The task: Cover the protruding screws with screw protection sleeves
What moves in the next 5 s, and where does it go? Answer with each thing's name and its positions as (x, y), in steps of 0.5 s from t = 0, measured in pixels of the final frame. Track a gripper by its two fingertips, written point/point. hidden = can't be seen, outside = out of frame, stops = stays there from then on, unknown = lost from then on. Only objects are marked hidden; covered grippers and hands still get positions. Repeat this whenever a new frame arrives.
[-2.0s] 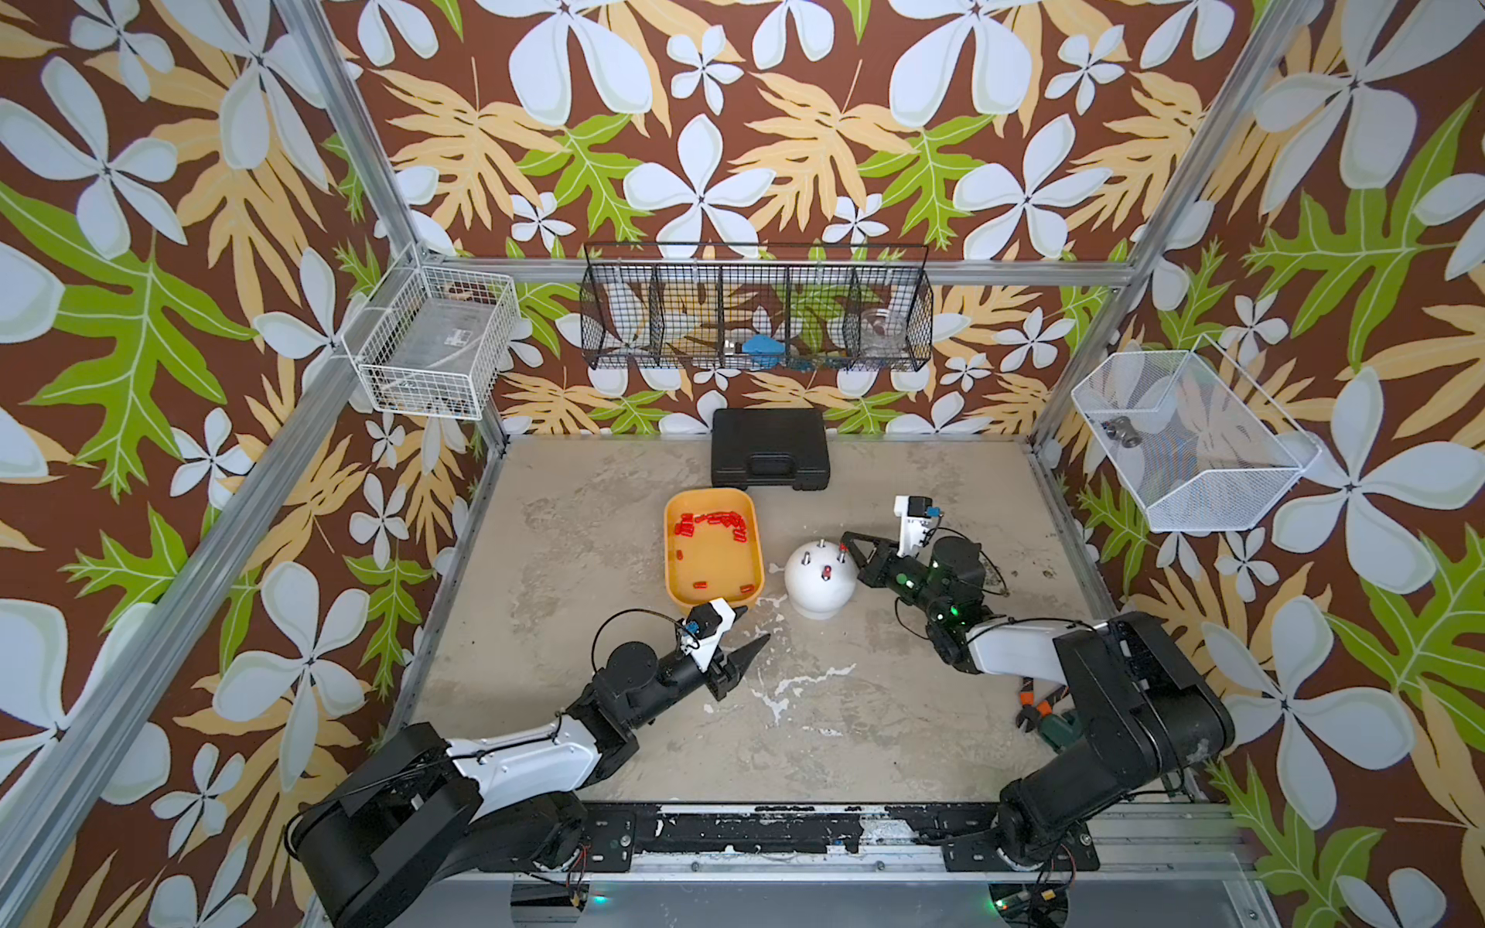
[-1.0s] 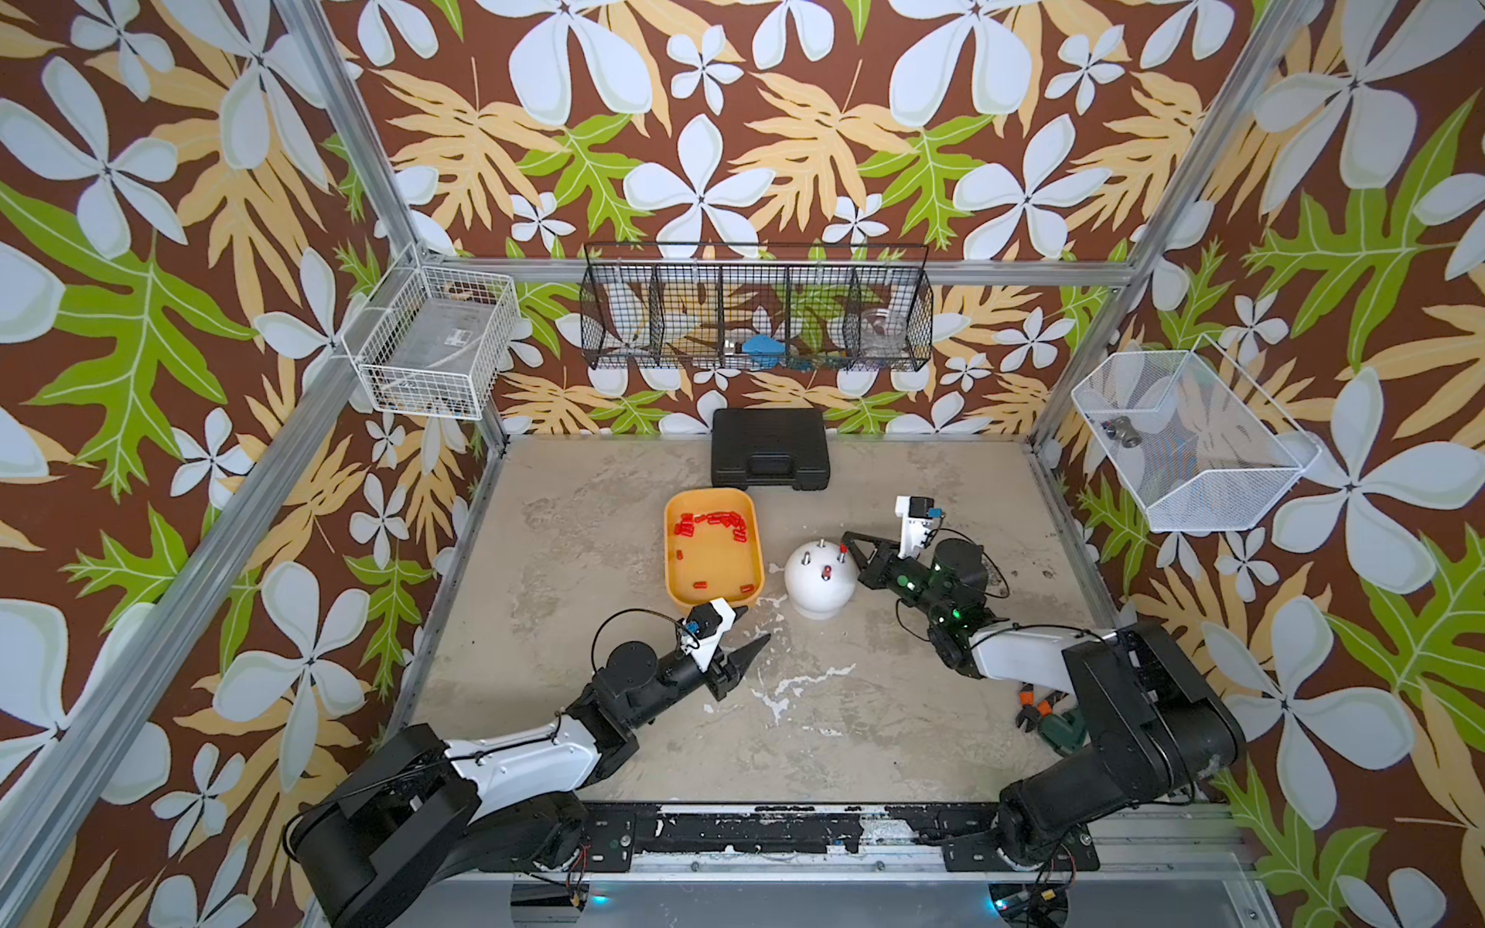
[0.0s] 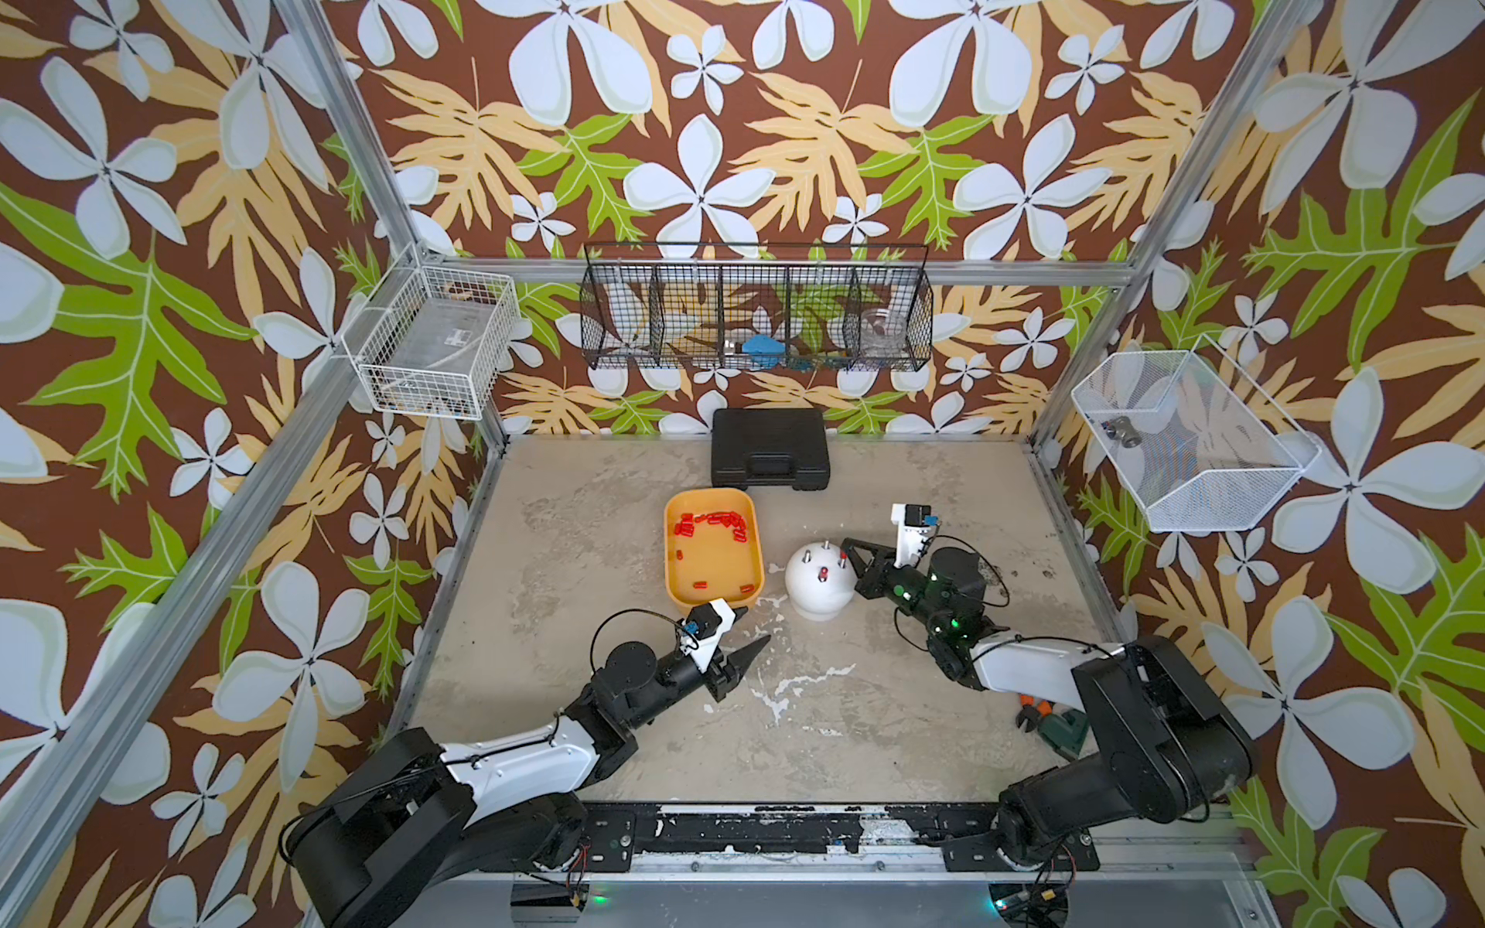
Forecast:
robot's right gripper: (844, 543)/(844, 543) (850, 553)/(850, 553) (853, 557)/(853, 557) (852, 560)/(856, 559) (851, 566)/(858, 564) (849, 573)/(857, 571) (851, 580)/(863, 578) (883, 523)/(900, 525) (827, 519)/(843, 514) (824, 539)/(829, 535) (823, 535)/(825, 534)

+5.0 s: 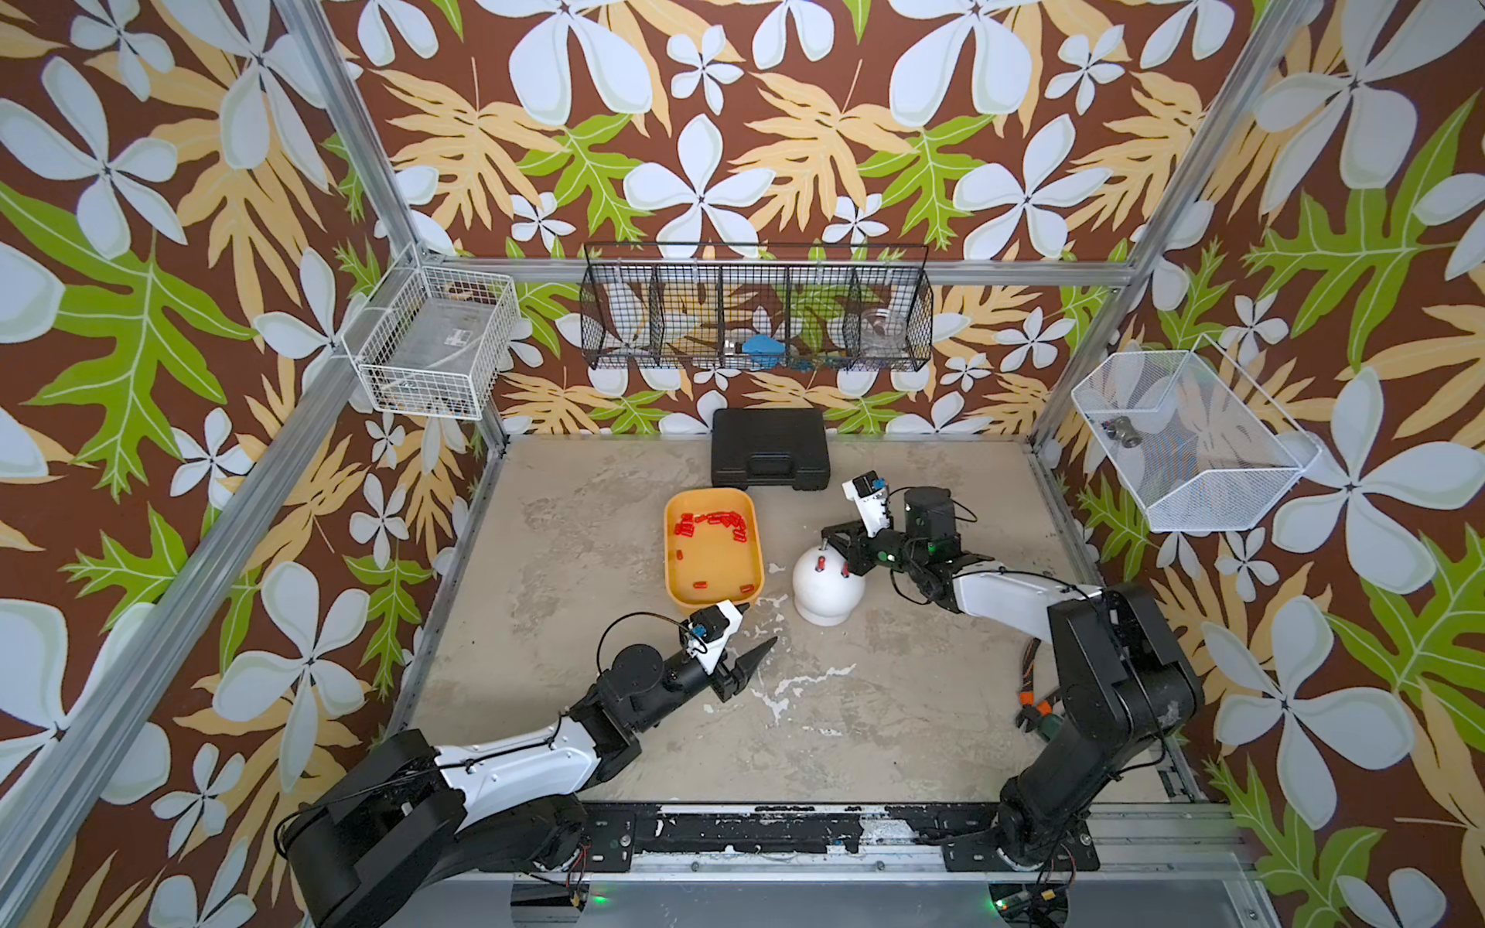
red screw sleeve: (845, 568) hidden hidden hidden (807, 554) stops
robot's left gripper: (749, 607)/(775, 638) (739, 602)/(767, 631) (733, 601)/(762, 629) (730, 601)/(759, 629) (724, 592)/(756, 619) (719, 491)/(745, 490) (733, 513)/(748, 512) (728, 528)/(741, 527) (733, 527)/(737, 527) (731, 523)/(732, 522) (728, 534)/(744, 534)
robot's right gripper: (823, 535)/(825, 534) (863, 542)/(865, 543) (857, 530)/(859, 531) (839, 514)/(866, 526) (860, 485)/(894, 499) (857, 568)/(881, 564) (883, 568)/(909, 566) stops

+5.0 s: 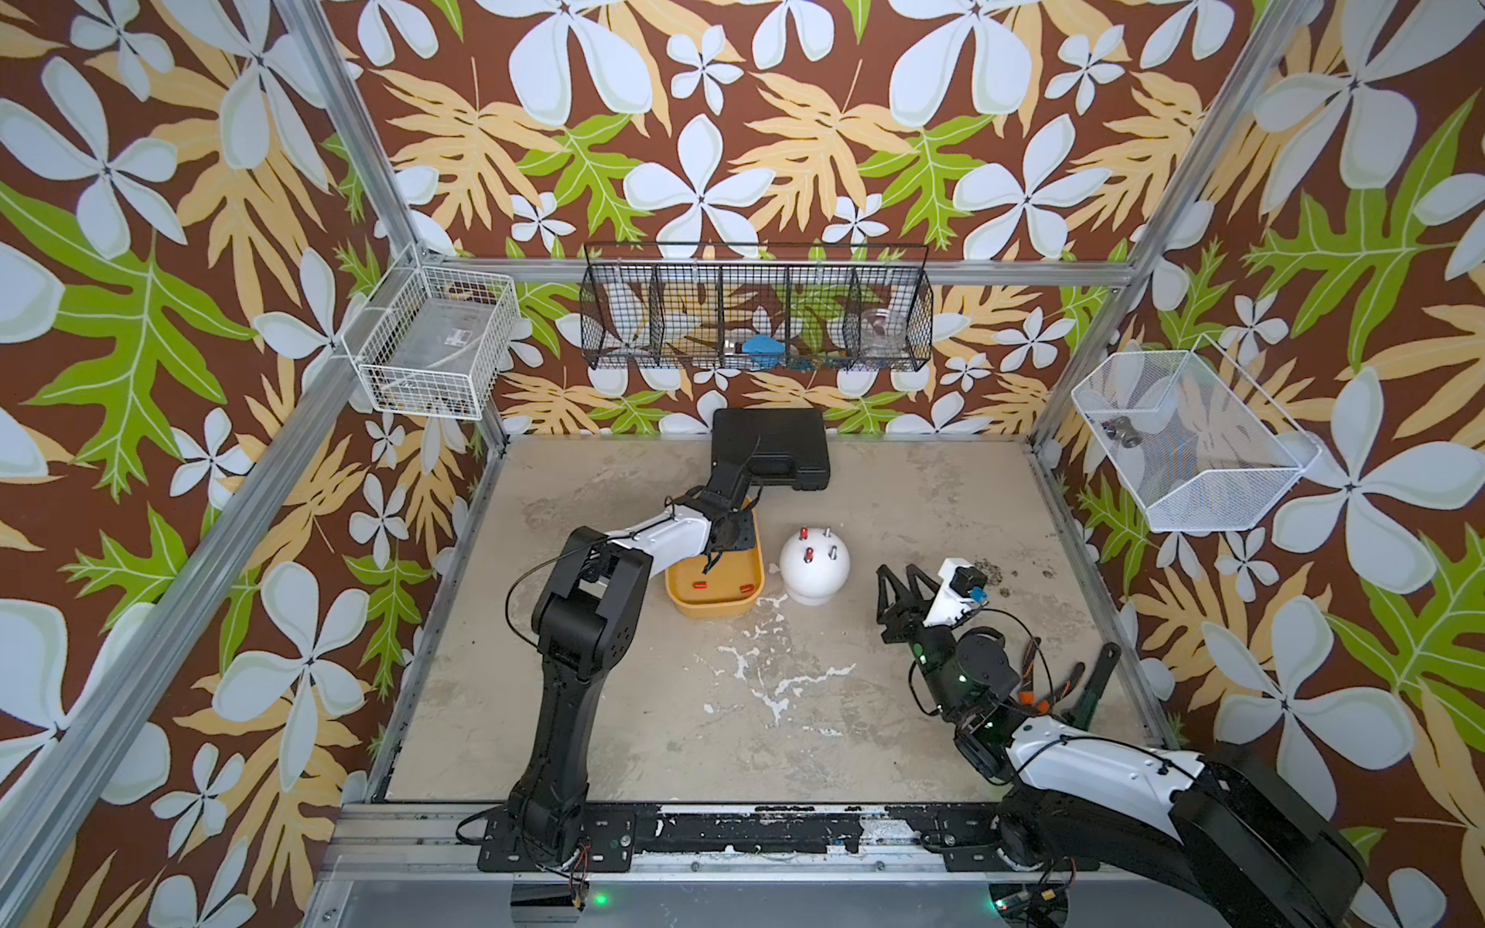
robot's left gripper: (728, 534)/(744, 534) (737, 536)/(742, 535) (736, 528)/(737, 528) (733, 530)/(743, 529) (730, 530)/(749, 530) (737, 527)/(739, 527) (736, 514)/(737, 514) (730, 527)/(732, 527) (750, 541)/(752, 541) (804, 650)/(805, 650) (813, 656)/(826, 659)
robot's right gripper: (882, 567)/(908, 567) (883, 567)/(908, 567) (883, 567)/(909, 567) (884, 567)/(909, 567) (884, 567)/(909, 567) (885, 567)/(910, 567) (884, 567)/(910, 567) (890, 565)/(916, 565) (889, 567)/(915, 567) (917, 550)/(944, 554) (912, 600)/(943, 603)

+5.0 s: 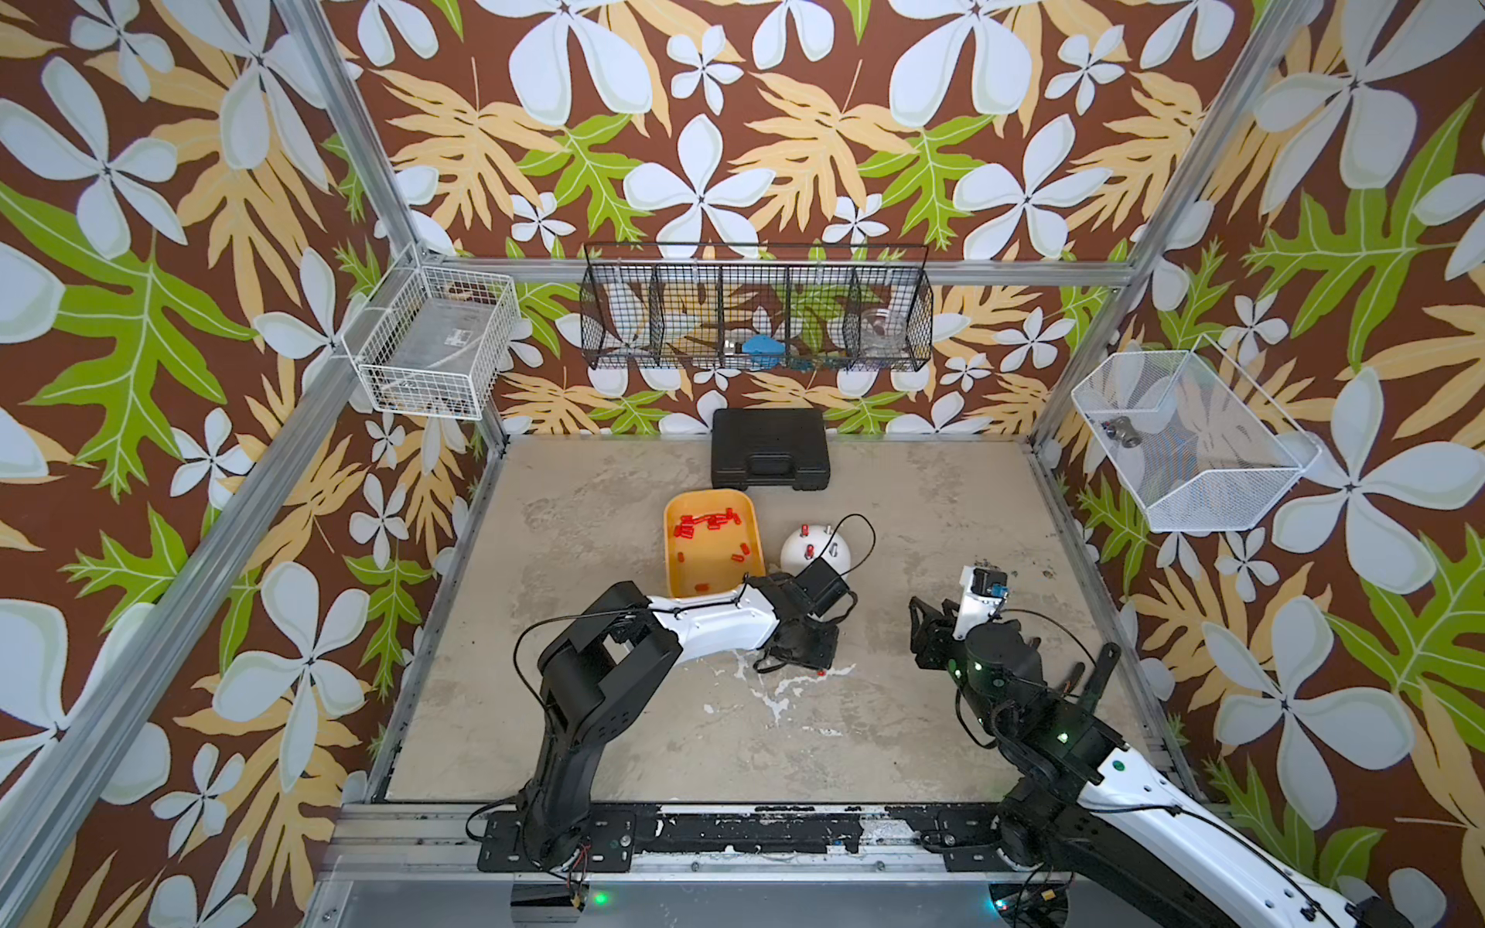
robot's left gripper: (813, 656)/(826, 659) (790, 614)/(808, 618) (711, 628)/(730, 631) (700, 623)/(724, 627) (704, 621)/(727, 626) (698, 627)/(716, 636) (673, 616)/(693, 627) stops
robot's right gripper: (912, 600)/(943, 603) (864, 631)/(891, 626) (810, 656)/(828, 649) (814, 673)/(830, 666) (818, 667)/(819, 667) (794, 667)/(794, 667) (757, 704)/(757, 704) (799, 679)/(799, 679) (809, 692)/(804, 682) (791, 644)/(796, 601) (820, 672)/(827, 670)

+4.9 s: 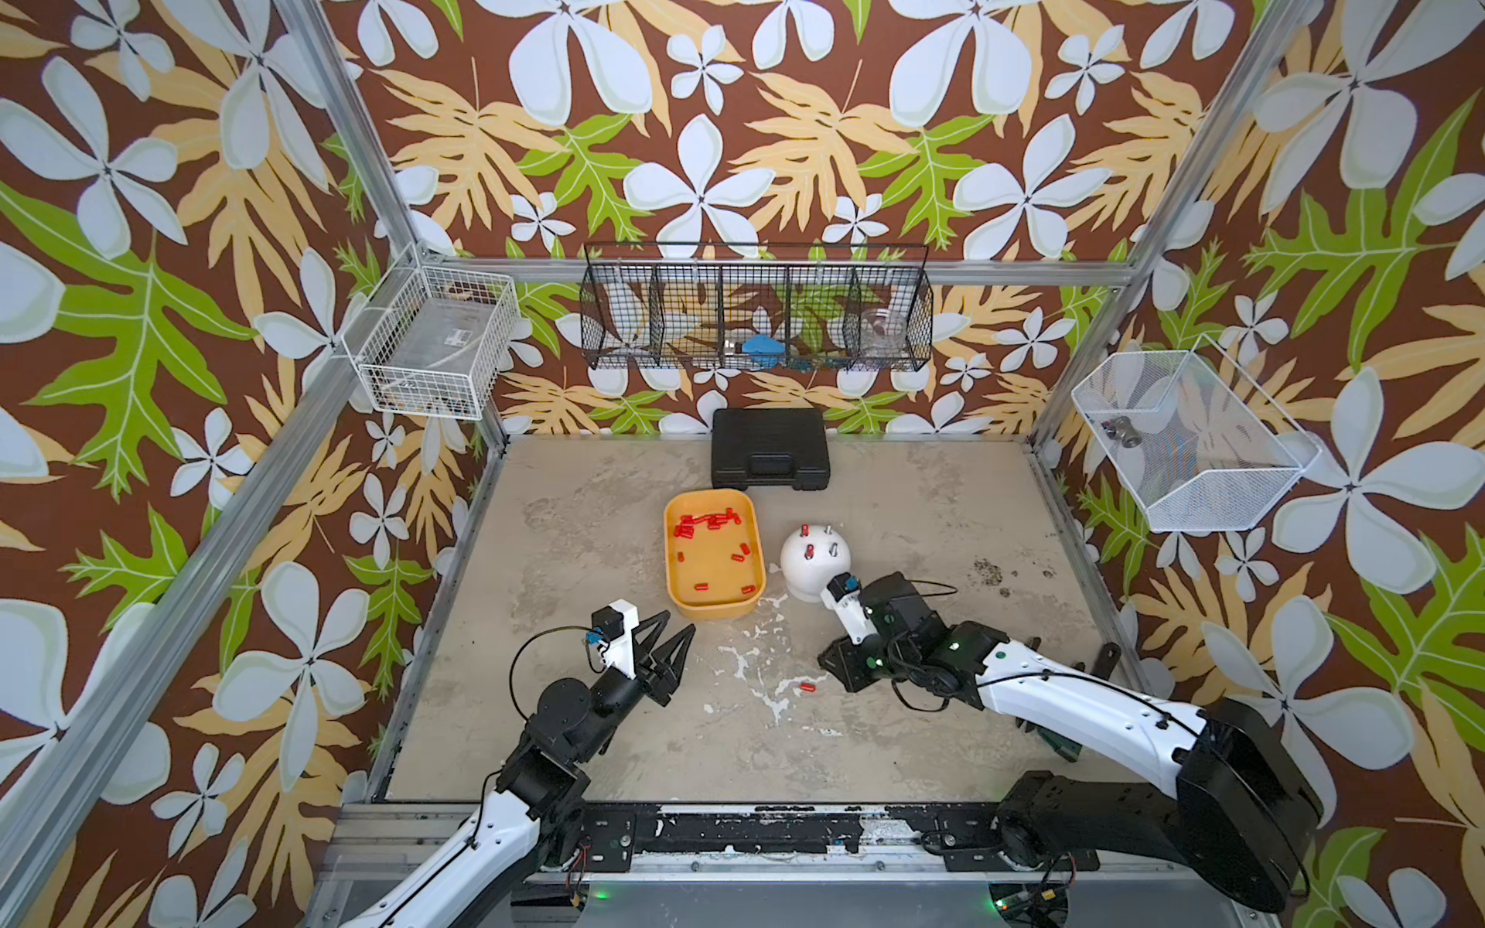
robot's right gripper: (819, 660)/(827, 656) (820, 711)/(821, 711) (809, 709)/(810, 709) (823, 687)/(824, 688) (823, 703)/(824, 704) (806, 723)/(807, 724) (812, 698)/(813, 699) (806, 660)/(814, 661) (817, 658)/(865, 665) (800, 697)/(810, 698) (795, 700)/(814, 701)

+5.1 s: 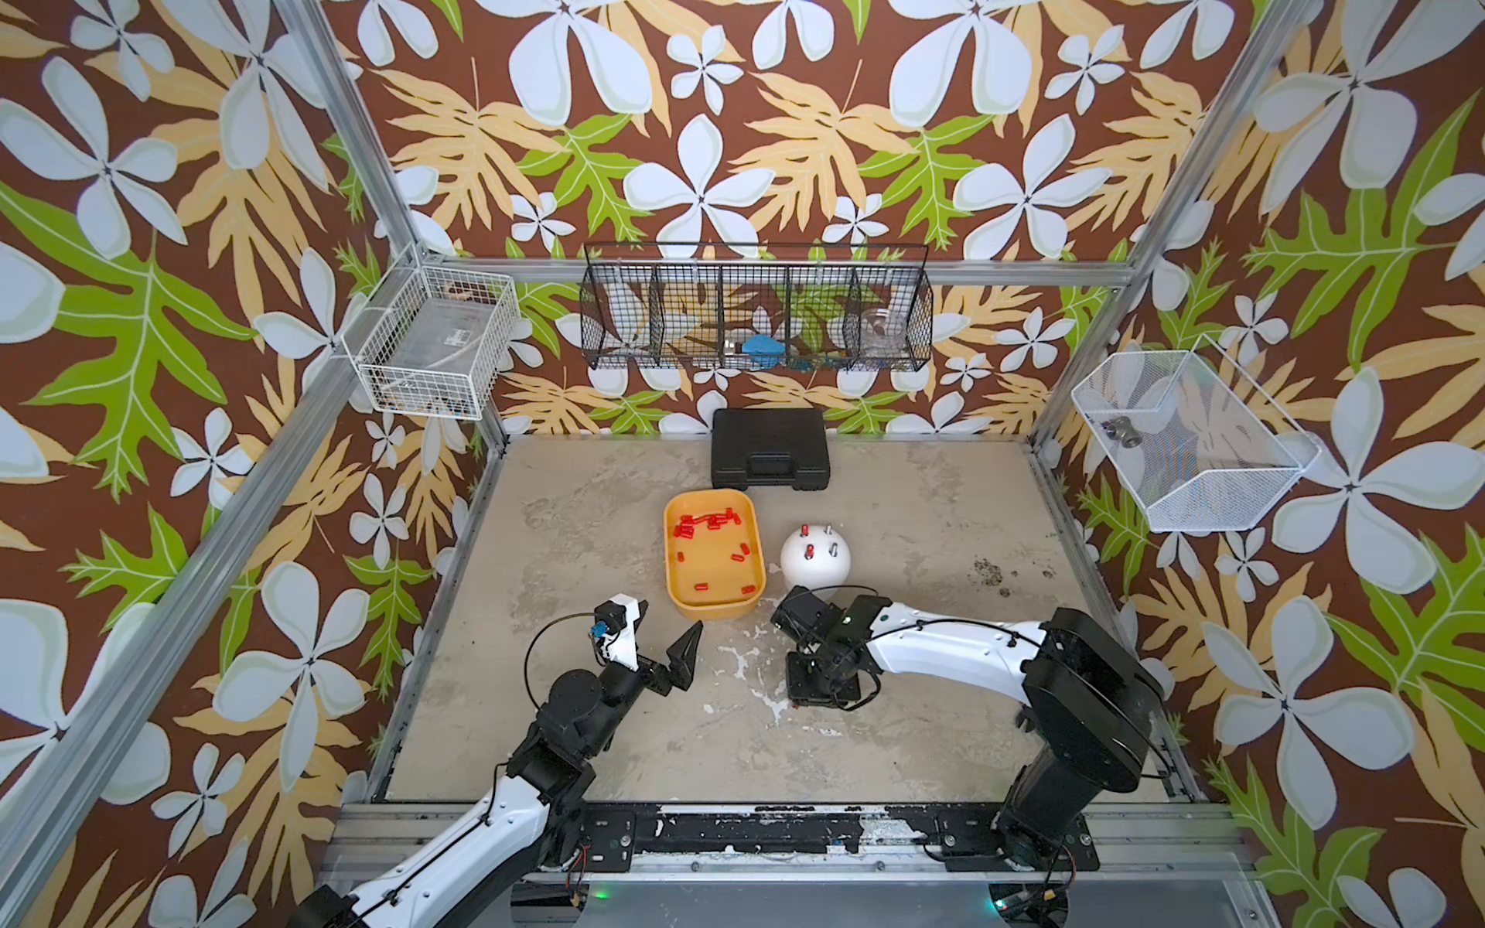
red screw sleeve: hidden hidden (796, 703) (796, 703) hidden hidden (835, 548) (833, 548) hidden hidden (838, 548)
robot's right gripper: (795, 700)/(813, 701) (795, 701)/(808, 702) (792, 697)/(802, 697) (795, 697)/(801, 697) (792, 678)/(797, 678) (802, 590)/(808, 590) (836, 515)/(841, 516) (835, 526)/(841, 527) stops

